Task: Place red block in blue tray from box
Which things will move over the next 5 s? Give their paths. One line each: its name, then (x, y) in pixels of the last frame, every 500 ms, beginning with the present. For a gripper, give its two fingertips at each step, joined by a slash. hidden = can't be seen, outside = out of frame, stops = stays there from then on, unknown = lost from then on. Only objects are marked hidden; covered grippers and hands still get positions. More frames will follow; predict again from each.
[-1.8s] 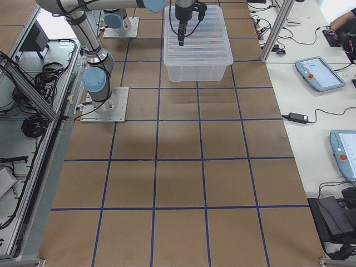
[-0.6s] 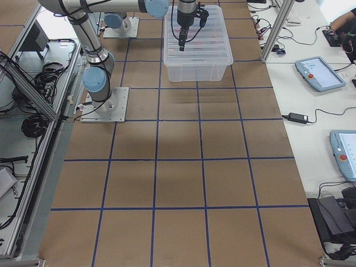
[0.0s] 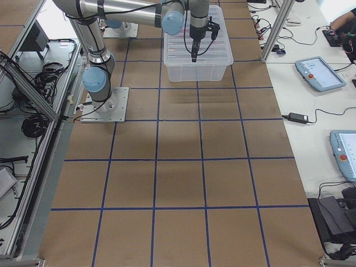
clear plastic box lid: (197, 34) (197, 34) (197, 34) (197, 34) (197, 35) (197, 38) (198, 41) (198, 44) (198, 48) (198, 52) (198, 55)
robot's left gripper: outside outside outside outside outside outside outside outside outside outside (194, 0)/(195, 7)
robot's right gripper: (196, 50)/(193, 61) (201, 59)/(198, 69) (200, 60)/(198, 71) (200, 61)/(198, 72) (201, 63)/(198, 74) (201, 65)/(199, 76) (202, 69)/(200, 80) (203, 76)/(202, 87) (204, 83)/(204, 94) (204, 88)/(205, 100) (204, 90)/(205, 102)

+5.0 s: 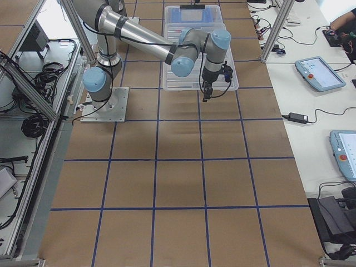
robot's left gripper: outside/(195, 7) (198, 13)/(198, 20) (194, 21)/(194, 28) (193, 25)/(192, 32) (192, 28)/(192, 35) (193, 30)/(193, 37) (193, 32)/(193, 37) (196, 29)/(196, 32) (198, 16)/(198, 19) (199, 1)/(199, 3) outside
robot's right gripper: (204, 90)/(205, 102) (204, 90)/(205, 102) (204, 91)/(205, 103) (204, 91)/(205, 103) (204, 92)/(205, 104) (205, 92)/(206, 104) (207, 83)/(208, 95) (203, 69)/(203, 82) (195, 63)/(195, 75) (192, 58)/(191, 70) (193, 59)/(192, 71)

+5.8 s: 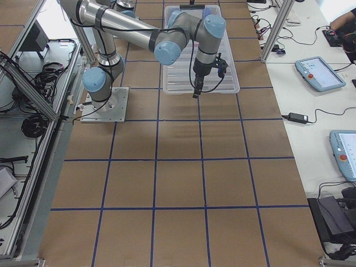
clear plastic box lid: (199, 58) (199, 58) (199, 58) (199, 58) (199, 58) (198, 55) (198, 47) (198, 40) (197, 37) (197, 35) (197, 34)
robot's left gripper: (192, 10)/(192, 12) outside/(194, 4) outside outside outside outside outside stops
robot's right gripper: (196, 85)/(195, 97) (197, 91)/(196, 104) (198, 95)/(197, 108) (198, 97)/(197, 110) (198, 97)/(196, 110) (198, 94)/(195, 107) (198, 84)/(194, 95) (197, 73)/(193, 83) (197, 69)/(193, 79) stops

